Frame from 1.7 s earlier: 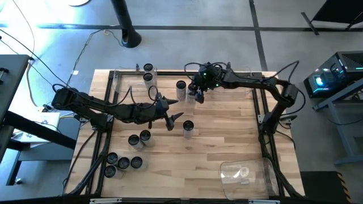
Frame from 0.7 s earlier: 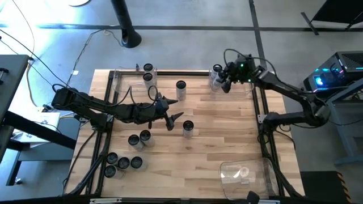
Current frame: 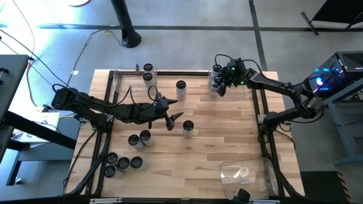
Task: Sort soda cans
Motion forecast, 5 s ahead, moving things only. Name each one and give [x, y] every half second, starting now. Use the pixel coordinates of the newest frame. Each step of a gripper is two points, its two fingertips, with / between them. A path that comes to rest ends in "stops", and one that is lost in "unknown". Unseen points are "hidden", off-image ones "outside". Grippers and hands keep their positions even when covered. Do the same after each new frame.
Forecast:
silver can with black top: [188, 129] [188, 129] [188, 129] [188, 129] [188, 129] [188, 129] [191, 129] [210, 126] [236, 153] [238, 178] [235, 183]
robot's left gripper: [178, 101]/[183, 112] [178, 101]/[183, 112] [178, 101]/[183, 112] [173, 115]/[177, 127] [179, 119]/[183, 131] [180, 119]/[184, 131] [180, 119]/[184, 131] [180, 119]/[183, 130] [179, 117]/[183, 128] stops
robot's right gripper: [212, 86]/[216, 79] [214, 78]/[219, 70] [208, 108]/[207, 96] [196, 132]/[194, 120] [186, 133]/[185, 121] [185, 132]/[184, 120] [184, 132]/[184, 123] [211, 127]/[211, 116] [240, 159]/[238, 147] [233, 184]/[232, 172] [230, 187]/[230, 175]

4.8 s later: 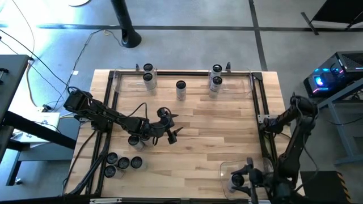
robot's left gripper: [179, 116]/[183, 127] [180, 115]/[184, 126] [180, 114]/[185, 125] [180, 114]/[185, 125] [180, 114]/[185, 125] [180, 114]/[185, 125] [179, 114]/[184, 125] [179, 114]/[184, 125] [179, 114]/[184, 125] [178, 111]/[185, 121] [180, 91]/[186, 100]
robot's right gripper: [232, 187]/[231, 175] [228, 187]/[228, 176] [229, 191]/[228, 176] [230, 195]/[229, 180] [227, 192]/[227, 179] [230, 195]/[228, 183] [230, 196]/[228, 182] [229, 194]/[228, 181] [228, 194]/[227, 180] [232, 192]/[229, 177] [231, 183]/[229, 167]

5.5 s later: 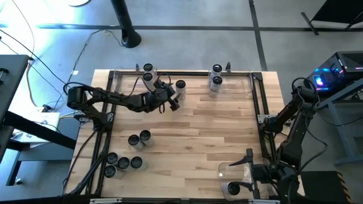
silver can with black top: [181, 90] [181, 90] [184, 93] [192, 111] [200, 129] [204, 137] stops
robot's left gripper: [173, 84]/[180, 93] [176, 83]/[182, 91] [184, 88]/[188, 96] [191, 107]/[194, 115] [202, 128]/[203, 137] [204, 130]/[205, 140] [205, 131]/[206, 142] [204, 132]/[205, 144] stops
robot's right gripper: [231, 181]/[229, 166] [230, 181]/[229, 165] [230, 180]/[229, 165] [216, 162]/[217, 149] [206, 146]/[209, 134] [202, 140]/[205, 128] [201, 140]/[204, 128] [202, 141]/[203, 129] [200, 140]/[203, 129] [202, 142]/[203, 130] [203, 143]/[205, 132]

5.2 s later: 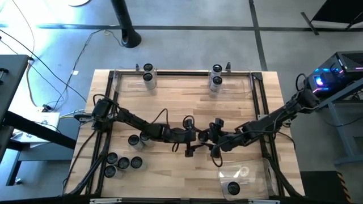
silver can with black top: [202, 139] [213, 148] [223, 157] [234, 165] [230, 172] [229, 171] [228, 171] [229, 171] [225, 170] [226, 172] [228, 174]
robot's left gripper: [203, 133]/[204, 145] [196, 130]/[198, 142] stops
robot's right gripper: [202, 142]/[203, 132] [220, 138]/[221, 128] [244, 154]/[242, 144] [236, 168]/[236, 158] [232, 177]/[231, 167] [228, 177]/[228, 165] [231, 175]/[230, 162] [229, 176]/[228, 164] [225, 174]/[225, 162] [227, 179]/[226, 166] [229, 182]/[226, 168]

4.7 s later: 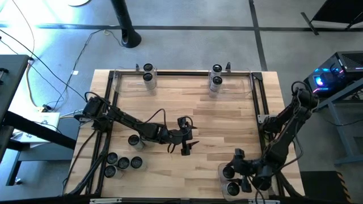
silver can with black top: [231, 189] [231, 189] [231, 189] [231, 189] [231, 189] [231, 189] [226, 182] [215, 163] [214, 160] [216, 161] [217, 161]
silver can with black top: [227, 173] [228, 175] [228, 175] [228, 175] [228, 175] [228, 175] [223, 167] [219, 151] [219, 148] stops
clear plastic bin: [246, 180] [246, 180] [246, 180] [246, 180] [246, 180] [246, 180] [242, 174] [235, 165] [234, 162] [236, 161] [237, 160]
robot's left gripper: [197, 129]/[199, 141] [197, 129]/[199, 141] [207, 140]/[203, 153] [214, 155]/[206, 162] [208, 152]/[203, 159] [202, 150]/[199, 155] [201, 138]/[200, 142] stops
robot's right gripper: [228, 180]/[226, 167] [230, 182]/[227, 168] [229, 173]/[227, 158] [229, 169]/[228, 153] [237, 166]/[237, 153] [240, 163]/[241, 154] [239, 156]/[239, 154] [239, 151]/[239, 150] [239, 147]/[239, 146] [238, 148]/[238, 143] [237, 149]/[238, 142]

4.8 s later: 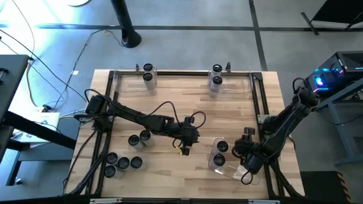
clear plastic bin: [237, 161] [237, 159] [238, 157] [238, 155] stops
robot's left gripper: [200, 137]/[199, 141] [199, 137]/[199, 141] [201, 138]/[201, 143] [204, 138]/[203, 143] [204, 138]/[204, 143] [208, 131]/[208, 136] [185, 109]/[186, 113] [174, 107]/[175, 112] [165, 117]/[166, 131] [148, 129]/[156, 140] [142, 129]/[150, 139]
robot's right gripper: [237, 147]/[238, 140] [242, 161]/[242, 156] [252, 153]/[252, 152] [256, 142]/[256, 142] [253, 139]/[253, 139] [238, 128]/[238, 128] [232, 118]/[232, 117] [210, 124]/[209, 122] [202, 144]/[199, 137] stops

